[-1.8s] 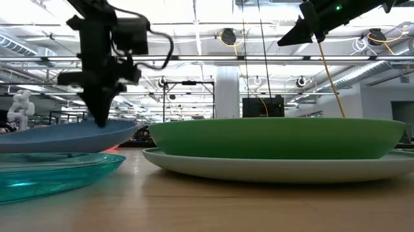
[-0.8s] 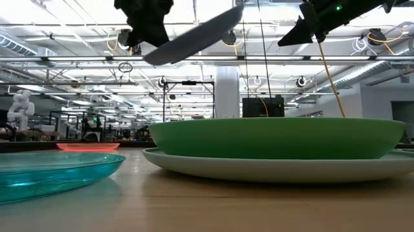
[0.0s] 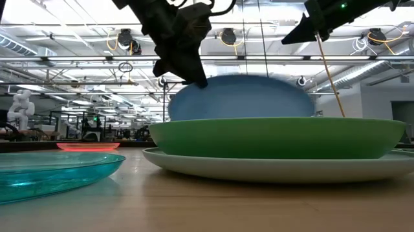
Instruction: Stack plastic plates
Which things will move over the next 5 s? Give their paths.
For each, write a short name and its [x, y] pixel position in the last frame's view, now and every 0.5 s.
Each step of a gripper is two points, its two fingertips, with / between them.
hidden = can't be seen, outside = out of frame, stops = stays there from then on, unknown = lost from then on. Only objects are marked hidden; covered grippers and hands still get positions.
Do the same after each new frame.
blue plate: [241, 107] [244, 106] [246, 105] [246, 103] [243, 103] [242, 103] [241, 104] [239, 103] [238, 106] [245, 117] [250, 124]
robot's left gripper: [204, 87]/[206, 85] [204, 85]/[206, 83] [211, 78]/[213, 75] [211, 76]/[213, 73] [211, 76]/[212, 73] [212, 74]/[214, 71] [213, 75]/[214, 72] [213, 73]/[214, 70] [213, 74]/[214, 73] [212, 79]/[216, 68] [204, 78]/[204, 73]

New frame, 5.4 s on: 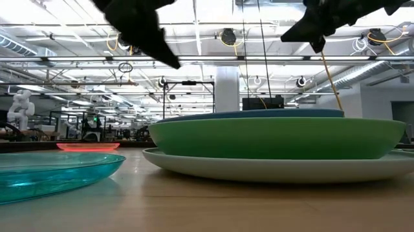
robot's left gripper: [181, 67]/[179, 65] [171, 44]/[167, 44] [151, 1]/outside [148, 12]/[146, 9] stops
robot's right gripper: [282, 39]/[282, 39] [264, 45]/[264, 45] [250, 41]/[250, 41] [241, 58]/[241, 58] [305, 104]/[305, 104] [276, 98]/[276, 98] [318, 118]/[318, 118] [327, 140]/[322, 137] [325, 143]/[323, 140] [330, 149]/[329, 147] [328, 148]/[328, 147]

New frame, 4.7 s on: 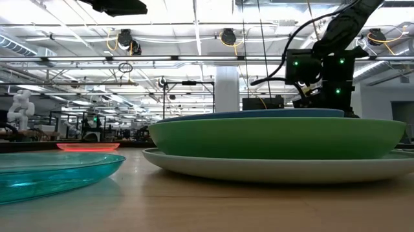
translucent pink plate: hidden hidden [267, 113] [250, 81] [234, 49] [237, 63] [254, 108] hidden hidden hidden hidden
robot's left gripper: [148, 12]/[147, 8] [148, 12]/[147, 8] [148, 12]/[147, 9] [148, 12]/[147, 8] [148, 12]/[147, 8] [148, 12]/[147, 8] [148, 12]/[147, 8] [148, 12]/[147, 8] [143, 28]/[144, 23] [123, 80]/[129, 78] [113, 115]/[117, 117]
robot's right gripper: [328, 148]/[328, 148] [320, 143]/[320, 143] [288, 116]/[288, 116] [264, 64]/[264, 64] [264, 2]/[264, 2] [288, 45]/[288, 45] [303, 94]/[298, 93] [301, 93]/[290, 91] [294, 74]/[289, 74] [293, 42]/[289, 43] [262, 23]/[261, 24]

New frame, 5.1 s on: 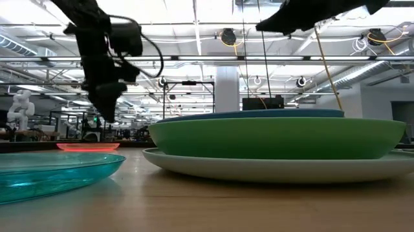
translucent orange plate: [88, 147] [88, 147] [88, 147] [88, 147] [88, 147] [88, 147] [88, 147] [88, 147] [88, 146] [89, 146] [97, 141]
robot's left gripper: [108, 120]/[112, 123] [95, 133]/[100, 137] [100, 135]/[105, 138] [104, 135]/[110, 137] [102, 139]/[108, 142] [102, 146]/[107, 150] [101, 146]/[106, 149] [102, 146]/[105, 149] [104, 147]/[106, 149] [102, 147]/[104, 148] [102, 147]/[102, 147]
robot's right gripper: [259, 27]/[258, 28] [259, 27]/[258, 28] [261, 34]/[260, 35] stops

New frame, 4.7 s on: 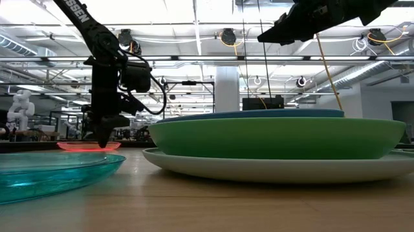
translucent orange plate: [89, 146] [102, 138] [116, 131] [154, 93] [203, 53] [227, 73] hidden hidden hidden hidden hidden
robot's left gripper: [102, 147]/[103, 147] [99, 145]/[99, 145] [108, 125]/[108, 125] [135, 85]/[135, 85] [182, 26]/[182, 26] [209, 43]/[209, 42] [208, 56]/[206, 54] [204, 65]/[197, 59] [171, 39]/[164, 36] [147, 46]/[143, 44] [146, 46]/[141, 44]
robot's right gripper: [261, 37]/[260, 38] [261, 37]/[260, 38] [261, 37]/[260, 38] [269, 27]/[267, 28] [290, 12]/[287, 14] [295, 4]/[293, 6] [295, 5]/[293, 6] [295, 5]/[293, 7] [281, 19]/[280, 22] [342, 69]/[342, 72] outside

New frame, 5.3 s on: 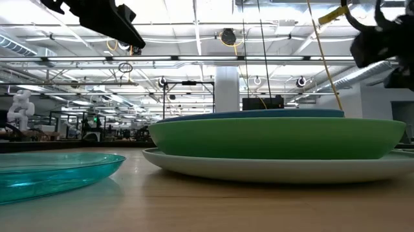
translucent yellow-green plate: [411, 155] [411, 155] [411, 155] [411, 153] [392, 126] [339, 77] [266, 69] [246, 92] [238, 102] hidden hidden
robot's left gripper: [145, 47]/[141, 45] [146, 45]/[141, 44] [145, 46]/[140, 45] [145, 46]/[140, 45] [145, 46]/[141, 45] [145, 46]/[141, 45] [145, 46]/[141, 45] [145, 46]/[140, 45] [145, 46]/[141, 44] [140, 50]/[136, 47] [106, 39]/[98, 32]
robot's right gripper: outside outside outside outside outside [348, 45]/[348, 45] [278, 25]/[278, 25] [281, 74]/[281, 74] [285, 79]/[278, 80] [300, 78]/[288, 83] [296, 76]/[284, 79]

